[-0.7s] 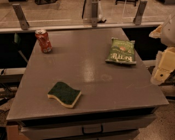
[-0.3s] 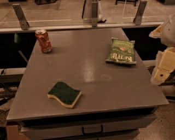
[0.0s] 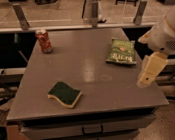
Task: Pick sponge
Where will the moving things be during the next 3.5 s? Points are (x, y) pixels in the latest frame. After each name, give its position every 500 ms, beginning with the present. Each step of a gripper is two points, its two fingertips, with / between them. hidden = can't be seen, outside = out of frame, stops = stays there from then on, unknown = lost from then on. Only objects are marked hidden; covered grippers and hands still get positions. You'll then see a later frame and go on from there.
green and yellow sponge: (65, 94) (65, 94) (65, 94) (65, 94) (64, 93) (64, 90) (67, 74) (70, 61)
robot gripper: (141, 85)/(139, 41) (108, 90)/(109, 49) (84, 99)/(88, 58) (69, 109)/(75, 69) (65, 108)/(71, 76) (64, 101)/(68, 81) (70, 84)/(72, 68) (74, 71)/(75, 55)

